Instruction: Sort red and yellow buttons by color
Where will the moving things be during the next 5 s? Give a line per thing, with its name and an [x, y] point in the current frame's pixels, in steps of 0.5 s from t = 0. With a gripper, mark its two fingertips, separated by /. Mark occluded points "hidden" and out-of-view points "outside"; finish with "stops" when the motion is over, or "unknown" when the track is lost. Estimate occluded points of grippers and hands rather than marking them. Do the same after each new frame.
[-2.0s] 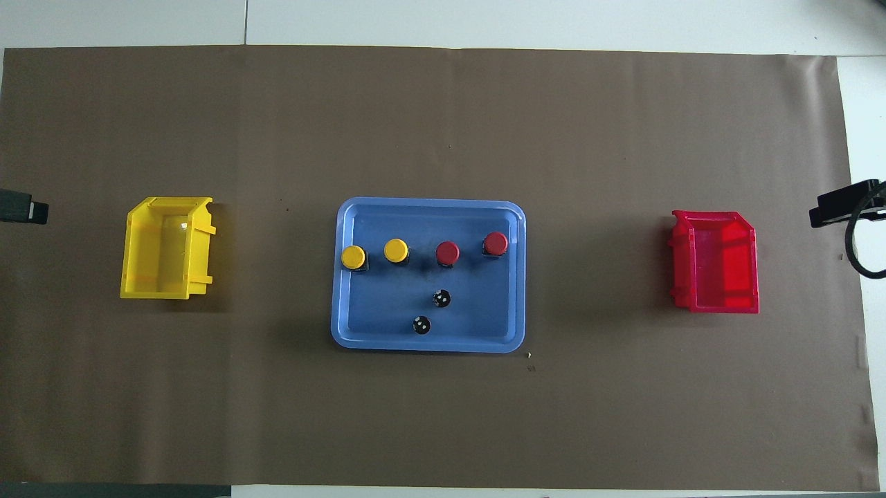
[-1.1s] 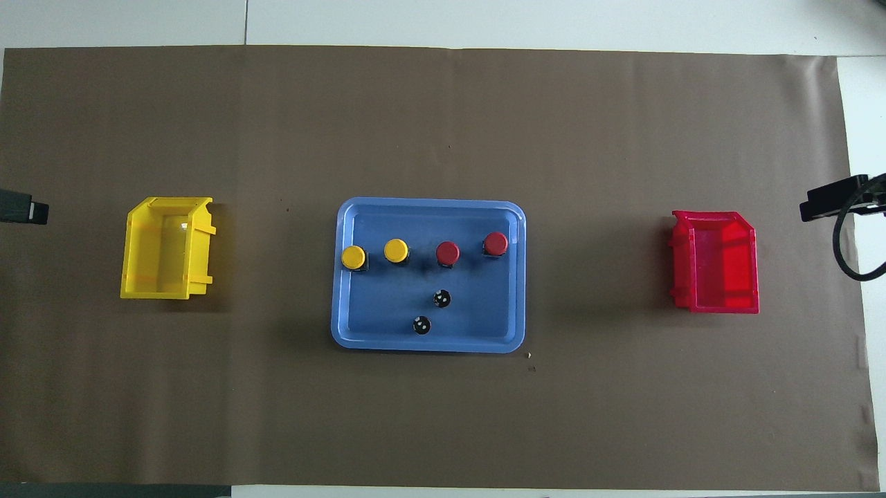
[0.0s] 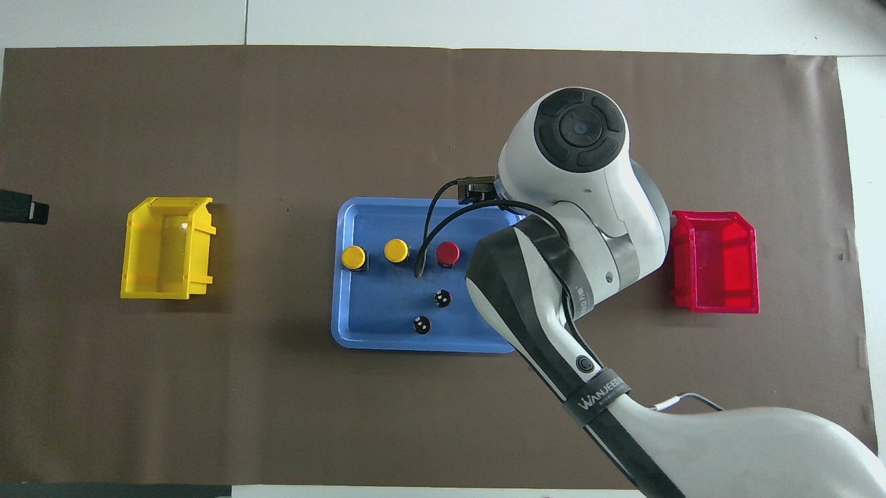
red button: hidden hidden hidden [547, 230] [692, 228] [741, 259] hidden hidden [720, 278] hidden [720, 278]
yellow button: [354, 257] [354, 257] [354, 257] [354, 257] [354, 257] [354, 257] hidden hidden [354, 259] [264, 249] [169, 245]
robot's left gripper: [30, 208]/outside [30, 208]/outside [33, 209]/outside [38, 212]/outside [308, 219]/[248, 224] [347, 248]/[306, 249] [371, 255]/[331, 257] [369, 252]/[333, 254] [361, 249]/[339, 251] [281, 239]/[254, 240] [139, 232]/[112, 230]
robot's right gripper: [536, 199]/[479, 199] [512, 232]/[467, 235] [505, 235]/[474, 237] [542, 210]/[518, 212] [720, 217]/[697, 222] [741, 254]/[721, 260] [725, 265]/[705, 270] [728, 267]/[701, 273] [747, 225]/[694, 236] [531, 228]/[471, 227] [463, 238]/[414, 237]

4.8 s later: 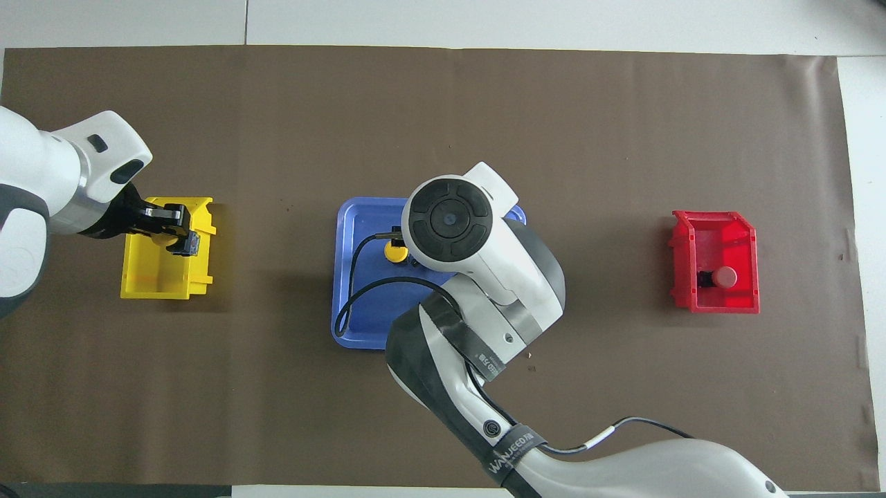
red button: hidden hidden hidden hidden [609, 210] [713, 219] [718, 235] [716, 244] stops
yellow button: [172, 238] [167, 252] [162, 266] [165, 268] [165, 268] [165, 268] [165, 268] hidden [165, 268] stops
yellow button: [396, 252] [396, 252] [396, 252] [396, 252] [396, 252] [396, 252] hidden hidden [264, 195] [136, 200] [153, 221]
robot's left gripper: [176, 227]/[148, 226] [149, 241]/[124, 239] [164, 258]/[141, 256] [156, 245]/[114, 240] [242, 205]/[175, 207] [405, 242]/[352, 243] [411, 249]/[363, 249] [405, 244]/[383, 246] [274, 189]/[245, 191] [135, 196]/[109, 195] [151, 218]/[126, 217]
robot's right gripper: [468, 239]/[413, 238] [464, 240]/[422, 239] [464, 249]/[431, 248] [503, 211]/[478, 210] [691, 190]/[664, 194] [744, 201]/[721, 207] [729, 225]/[707, 230] [733, 234]/[712, 240] [746, 227]/[707, 238] [837, 208]/[773, 218] outside/[823, 218]

